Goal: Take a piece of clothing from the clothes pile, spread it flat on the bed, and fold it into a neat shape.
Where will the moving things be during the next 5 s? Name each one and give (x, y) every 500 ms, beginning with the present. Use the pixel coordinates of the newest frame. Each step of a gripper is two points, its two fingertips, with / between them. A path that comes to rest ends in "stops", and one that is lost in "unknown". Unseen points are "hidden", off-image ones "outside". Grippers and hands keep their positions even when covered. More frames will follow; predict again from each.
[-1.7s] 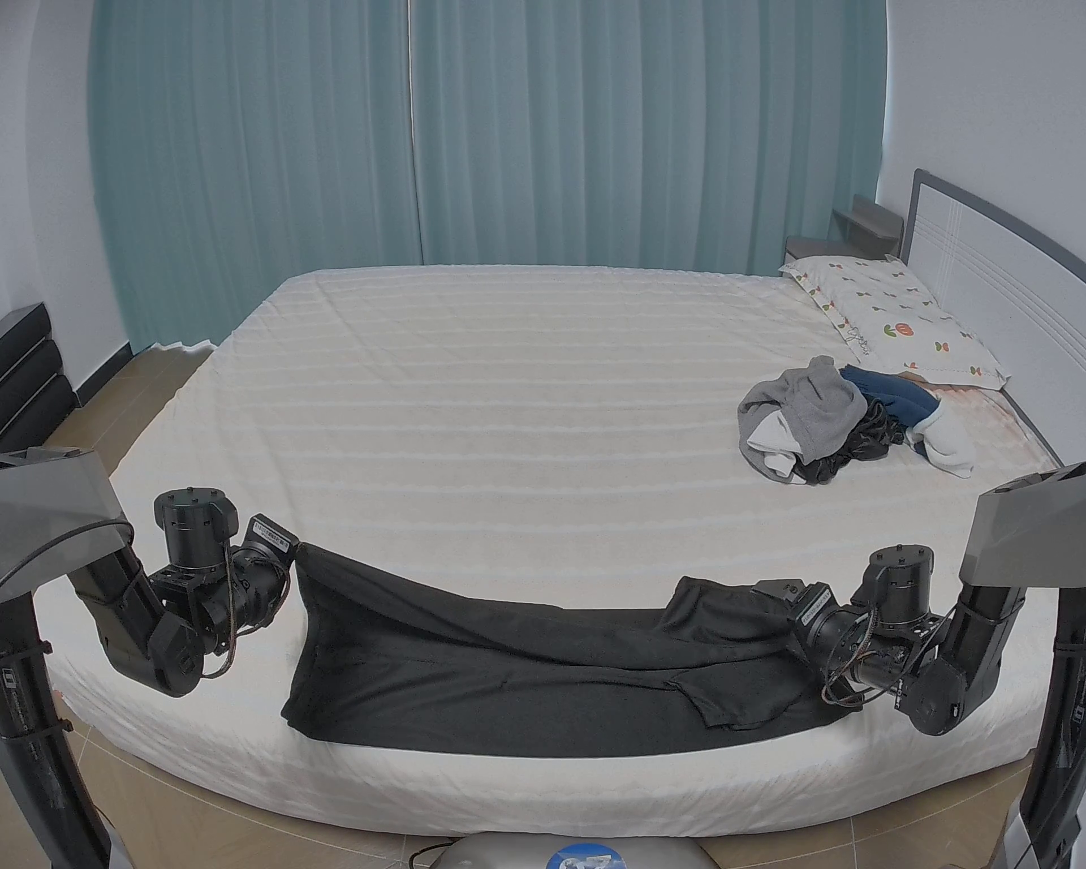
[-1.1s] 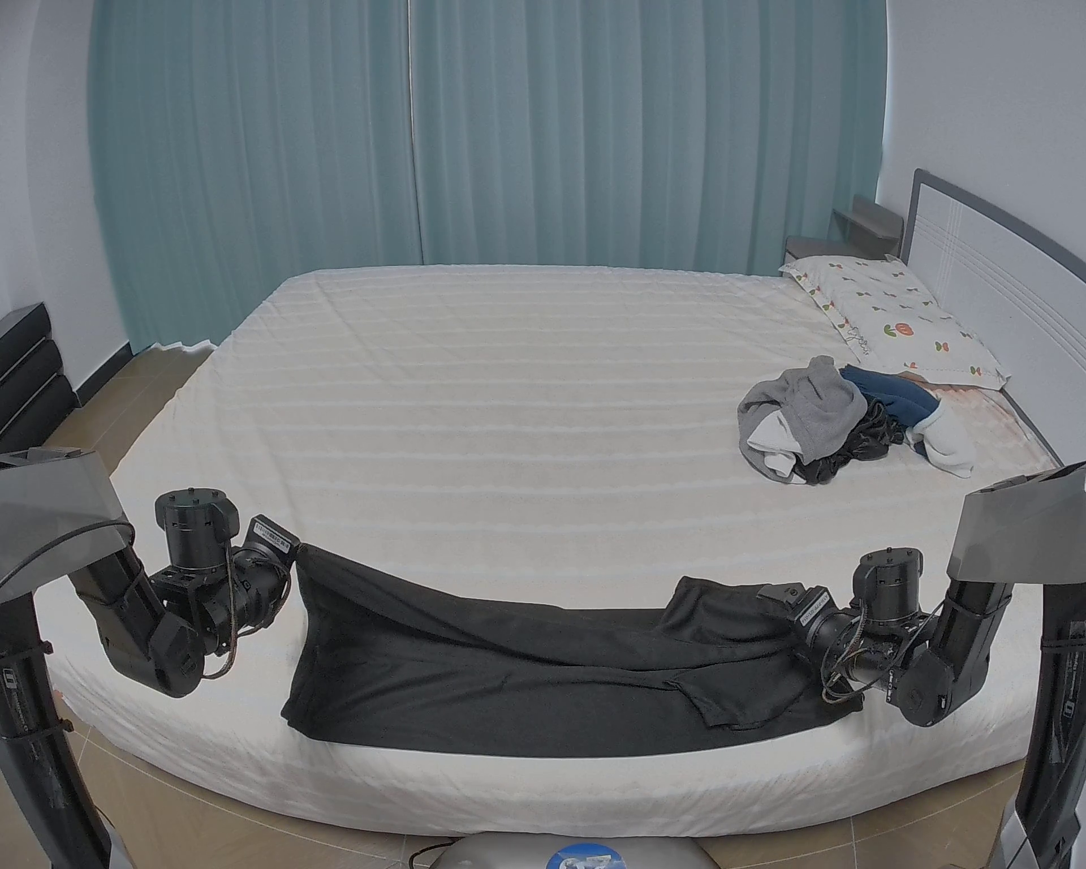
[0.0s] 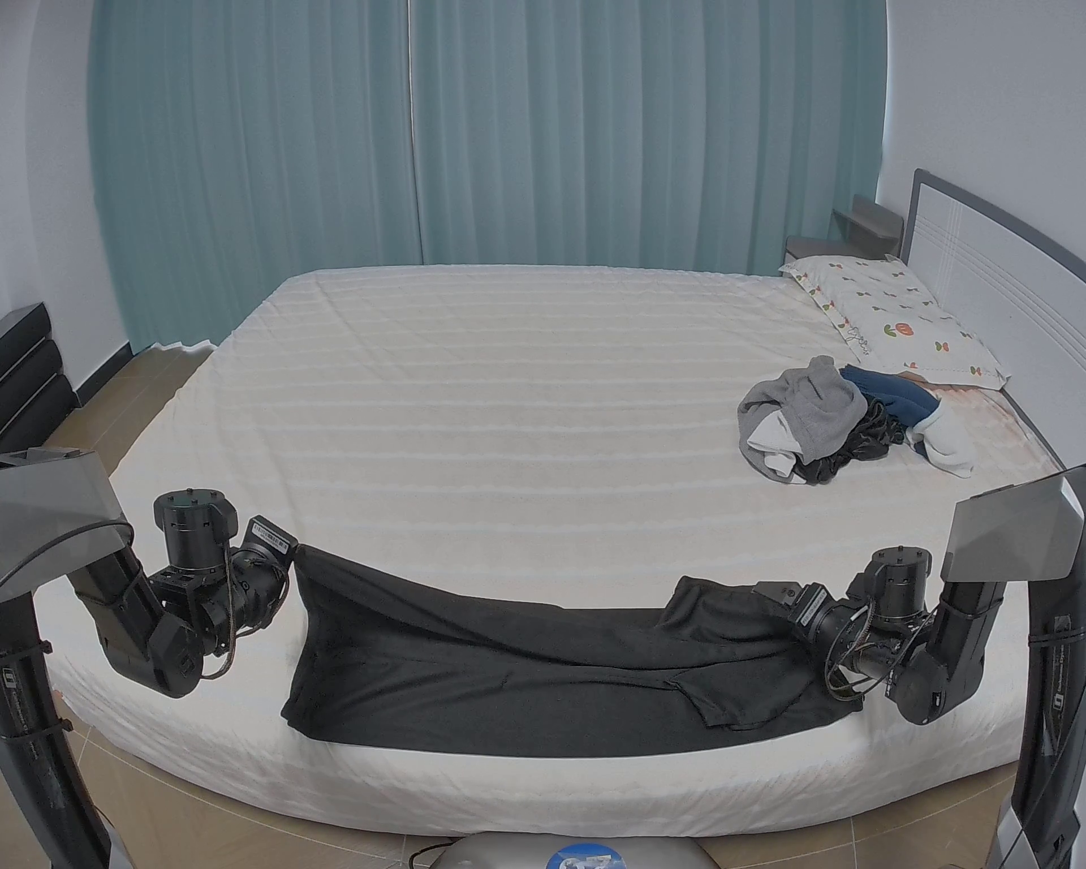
black T-shirt: (557, 669) (557, 669) (557, 669) (559, 653) (562, 638) (563, 632) (561, 634) (560, 635) (565, 672) stops
robot's left gripper: (294, 548)/(295, 544) (294, 548)/(295, 544) (294, 547)/(295, 543) (294, 545)/(295, 542) (293, 532)/(295, 528) (290, 512)/(291, 508) (292, 537)/(293, 533) (291, 512)/(292, 509) (293, 582)/(295, 579) (297, 623)/(299, 620) (278, 647)/(312, 604)
robot's right gripper: (763, 578)/(799, 622) (758, 589)/(799, 633) (752, 597)/(780, 631) (771, 594)/(773, 597) (801, 525)/(802, 529) (808, 513)/(810, 516) (800, 553)/(802, 557) (815, 525)/(816, 528) (805, 601)/(808, 603) (803, 631)/(806, 633) (794, 608)/(826, 649)

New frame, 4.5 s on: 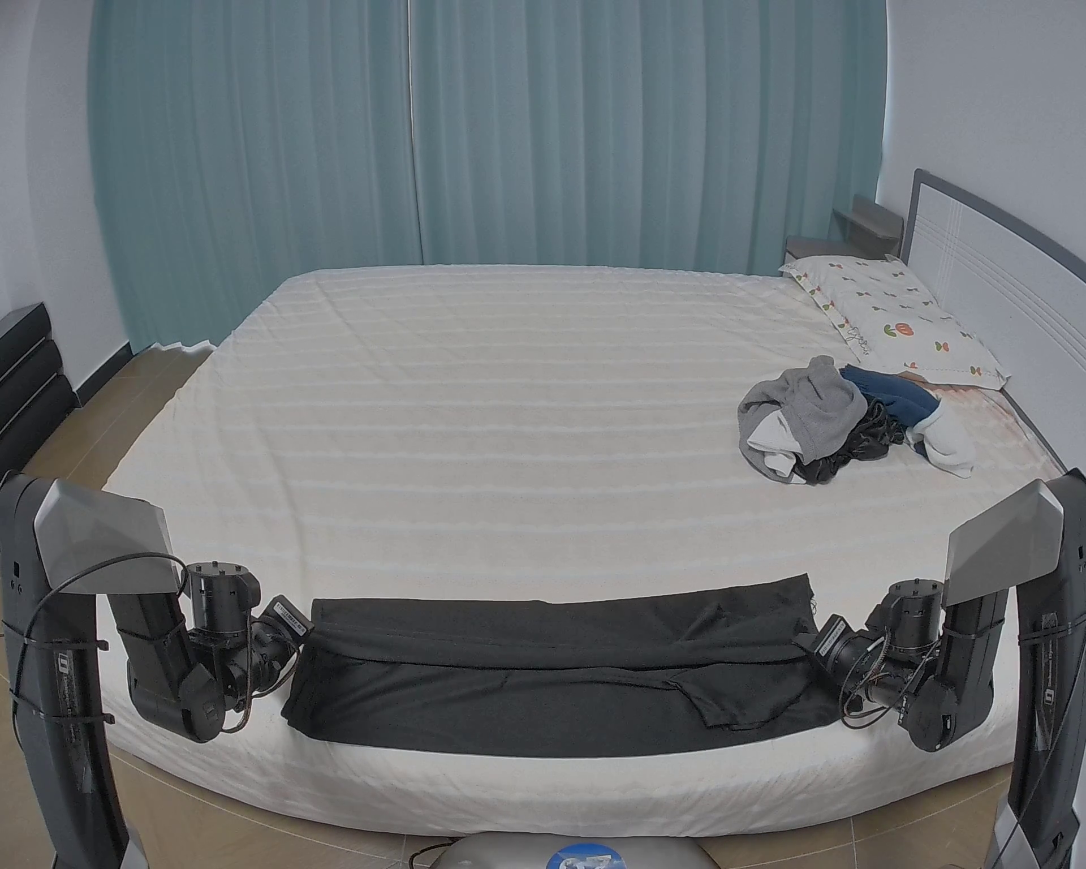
robot's left gripper: (297, 623)/(299, 620) (278, 647)/(312, 604) (272, 622)/(307, 567) (299, 606)/(337, 557) (321, 607)/(329, 598) (318, 604)/(320, 601) (281, 611)/(322, 564) (292, 610)/(348, 579) (312, 632)/(377, 619) (306, 641)/(373, 630) (305, 655)/(372, 645)
robot's right gripper: (803, 631)/(806, 633) (794, 608)/(826, 649) (839, 556)/(859, 610) (833, 567)/(849, 621) (829, 574)/(845, 627) (828, 576)/(845, 629) (827, 578)/(844, 631) (825, 580)/(843, 633) stops

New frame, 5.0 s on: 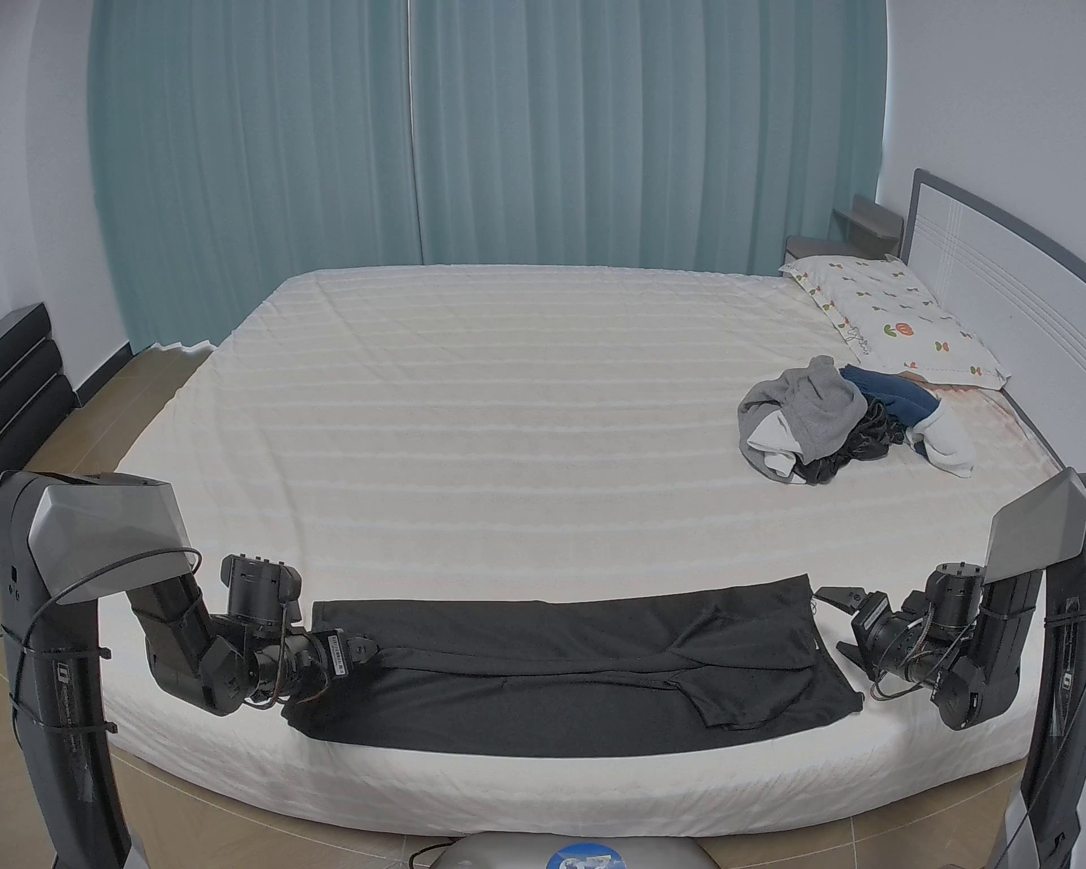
black T-shirt: (568, 672) (568, 672) (567, 672) (565, 670) (567, 652) (579, 650) (556, 652) (531, 656) (504, 661) (499, 666) (499, 669)
robot's left gripper: (305, 655)/(372, 645) (335, 653)/(340, 652) (316, 631)/(321, 630) (314, 625)/(318, 624) (315, 616)/(319, 615) (347, 601)/(351, 599) (382, 597)/(387, 595) (497, 574)/(504, 573) (546, 582)/(553, 580) (524, 608)/(603, 579) (437, 626)/(513, 589)

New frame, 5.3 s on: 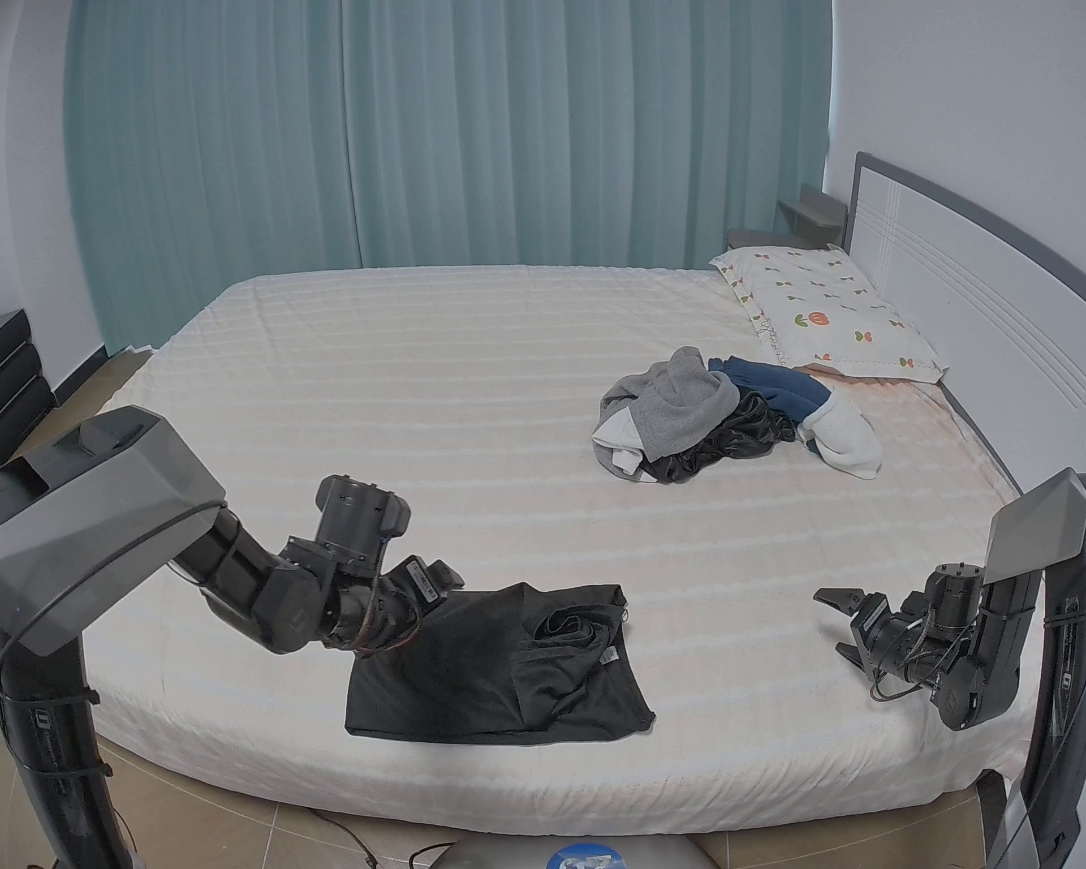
black T-shirt: (499, 669) (550, 669) (601, 670) (653, 672) (696, 675) stops
robot's left gripper: (392, 630)/(457, 582) (341, 643)/(387, 581) (336, 650)/(380, 588) (336, 656)/(380, 595) stops
robot's right gripper: (820, 588)/(841, 638) (816, 594)/(839, 642) (771, 604)/(810, 645) (700, 634)/(768, 655) (721, 642)/(798, 645) (777, 655)/(850, 659) (846, 679)/(910, 690) (831, 603)/(886, 629) (746, 618)/(793, 658) (701, 607)/(750, 646) (725, 552)/(771, 594)

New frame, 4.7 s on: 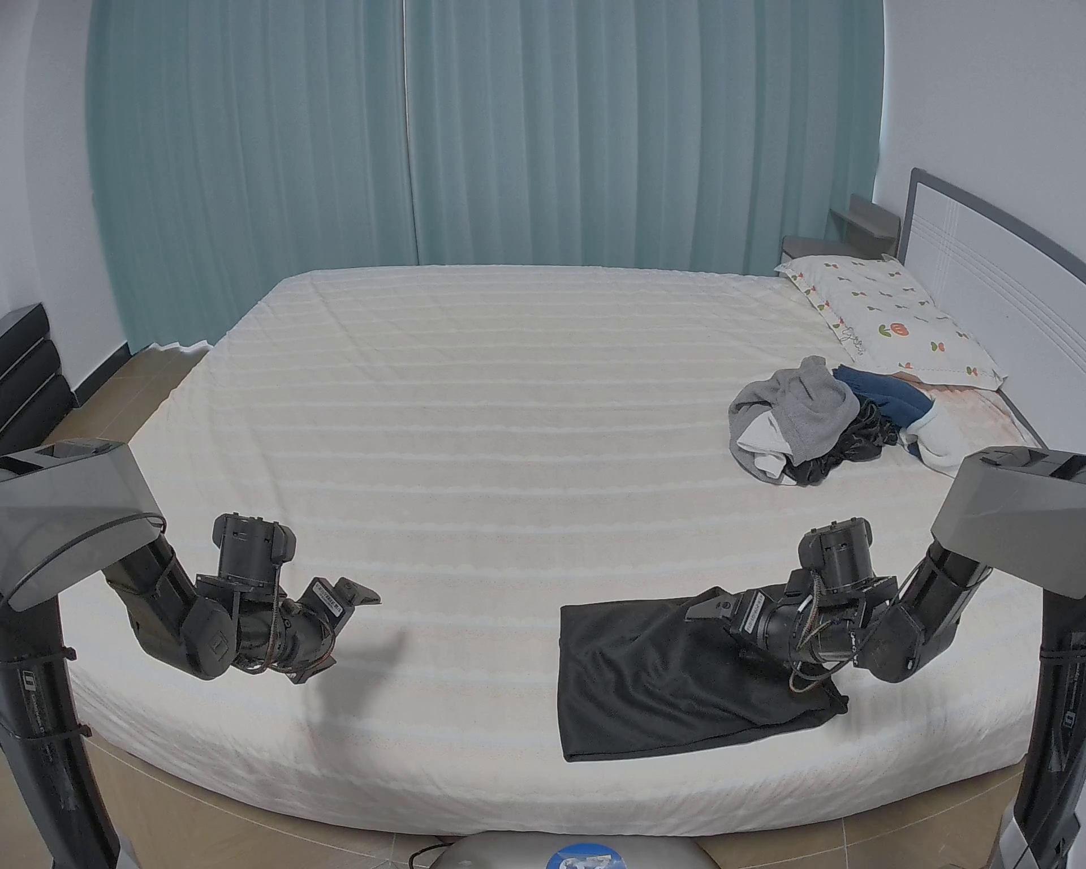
robot's right gripper: (693, 606)/(743, 644) (753, 540)/(797, 583) (764, 536)/(803, 573) (754, 562)/(782, 581) (786, 565)/(788, 566) (768, 553)/(798, 576) (747, 556)/(785, 585) (776, 572)/(778, 574) (787, 563)/(798, 574) (745, 547)/(781, 583) (755, 571)/(767, 581)

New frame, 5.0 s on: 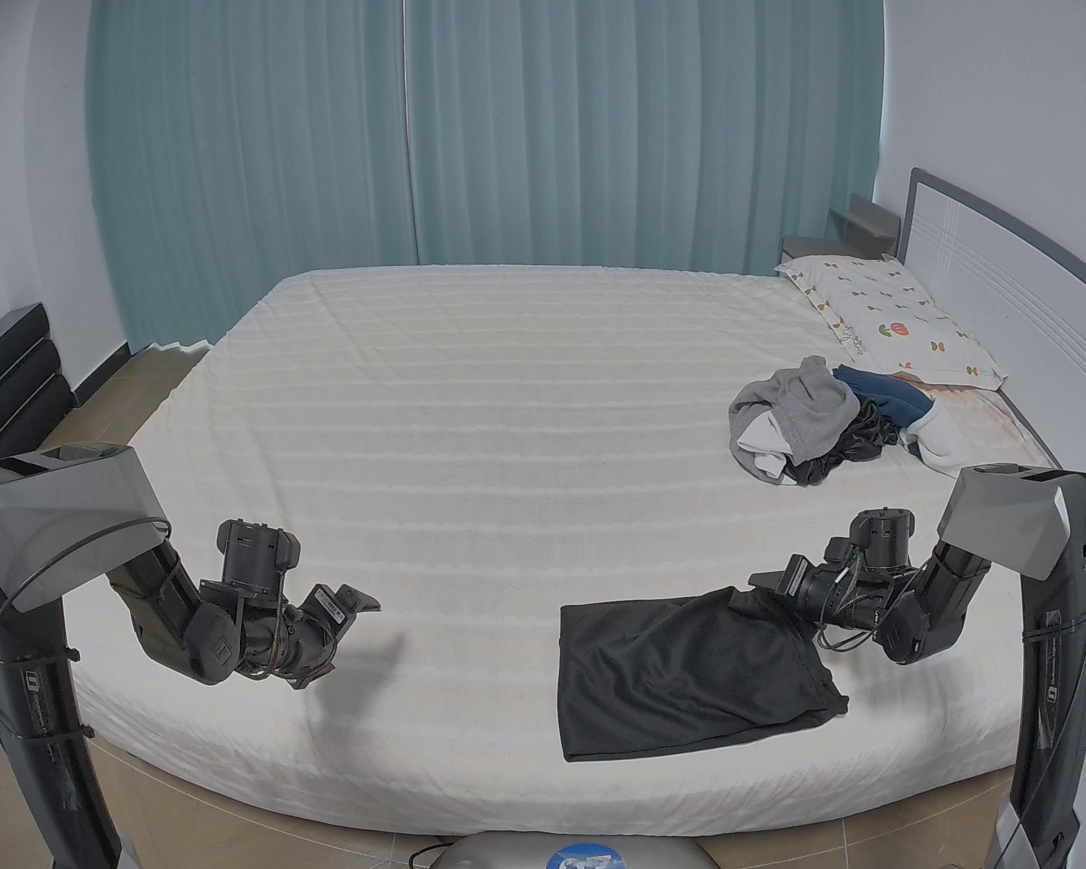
robot's right gripper: (755, 571)/(767, 581) (776, 571)/(778, 573) (798, 564)/(800, 566) (813, 563)/(815, 565) (800, 546)/(833, 584) (800, 620)/(837, 652) (795, 650)/(832, 672) (821, 674)/(824, 676) (842, 691)/(844, 692) (826, 678)/(864, 690) (803, 587)/(842, 610)

